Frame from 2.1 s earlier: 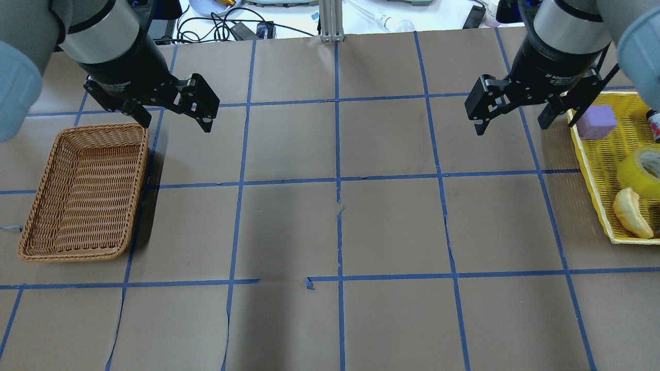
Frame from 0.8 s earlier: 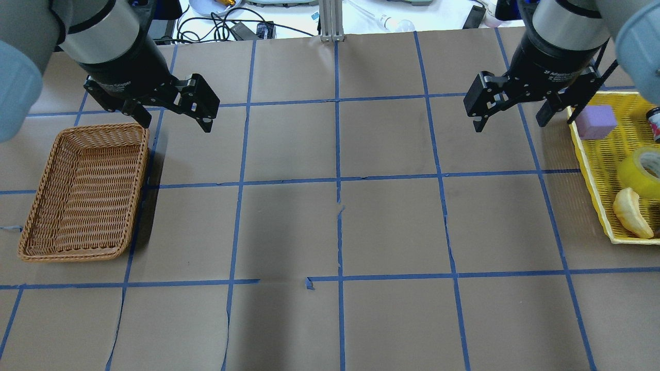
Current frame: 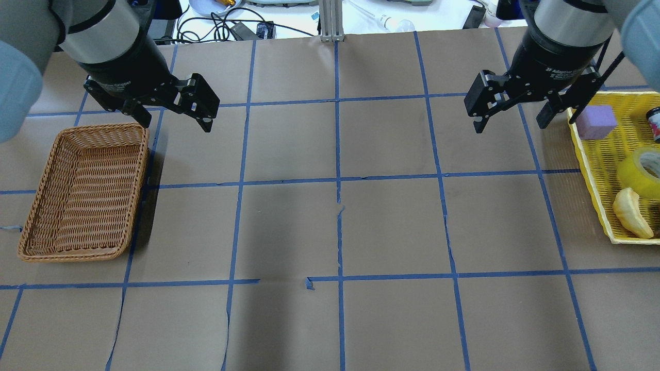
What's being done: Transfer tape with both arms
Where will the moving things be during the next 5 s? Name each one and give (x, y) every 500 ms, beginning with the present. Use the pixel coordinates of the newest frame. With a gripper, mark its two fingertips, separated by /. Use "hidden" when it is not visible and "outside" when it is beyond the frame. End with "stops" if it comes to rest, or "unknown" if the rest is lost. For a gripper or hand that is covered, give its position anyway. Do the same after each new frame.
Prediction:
yellow tape roll: (645, 173) (645, 173) (645, 173) (645, 173) (645, 173) (645, 173) (645, 173) (612, 161) (554, 140) (494, 120) (391, 141)
robot's right gripper: (479, 128)/(538, 124) (484, 131)/(543, 126) (492, 127)/(549, 122) (569, 115)/(617, 105) (629, 136)/outside (627, 152)/(658, 140) (622, 169)/(646, 164) (633, 168)/(641, 166) (615, 134)/(625, 133) (464, 117)/(474, 117) (354, 134)/(363, 134)

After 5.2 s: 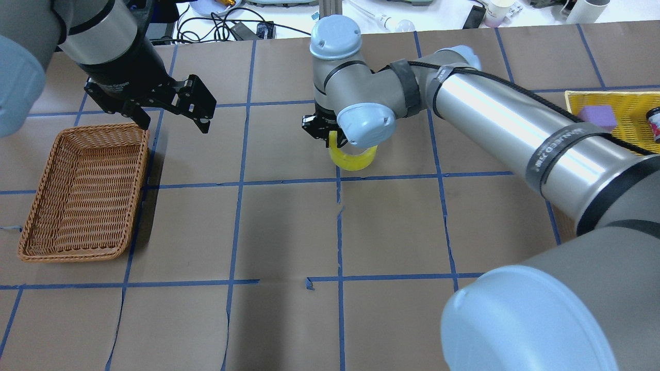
yellow tape roll: (353, 148) (340, 156) (332, 161) (332, 161) (332, 161) (331, 160) (331, 151) (299, 134) (206, 139) (95, 153) (92, 173)
robot's left gripper: (152, 126)/(206, 129) (189, 162)/(229, 160) (230, 194)/(263, 187) (267, 185)/(296, 165) (294, 174)/(322, 154) (303, 173)/(324, 159) (312, 164)/(319, 159) (284, 144)/(292, 142) (189, 129)/(198, 130) (76, 148)/(83, 151) (69, 184)/(76, 186)
robot's right gripper: (332, 143)/(340, 143) (308, 158)/(324, 159) (323, 137)/(361, 135) (426, 110)/(473, 105) (487, 111)/(541, 102) (483, 113)/(541, 111) (465, 122)/(520, 120) (464, 121)/(521, 118) (464, 121)/(521, 118) (461, 119)/(517, 115) (458, 117)/(514, 113)

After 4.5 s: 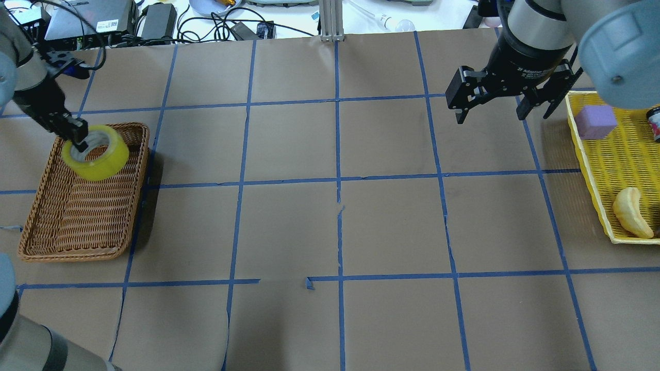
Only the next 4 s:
yellow tape roll: (95, 153) (92, 172) (89, 191) stops
robot's left gripper: (78, 147)/(85, 150) (69, 183)/(76, 185) (52, 160)/(80, 170) (67, 120)/(109, 130) (145, 105)/(199, 109) (166, 97)/(220, 100) (166, 100)/(219, 100) (157, 110)/(212, 110) (157, 110)/(211, 110)

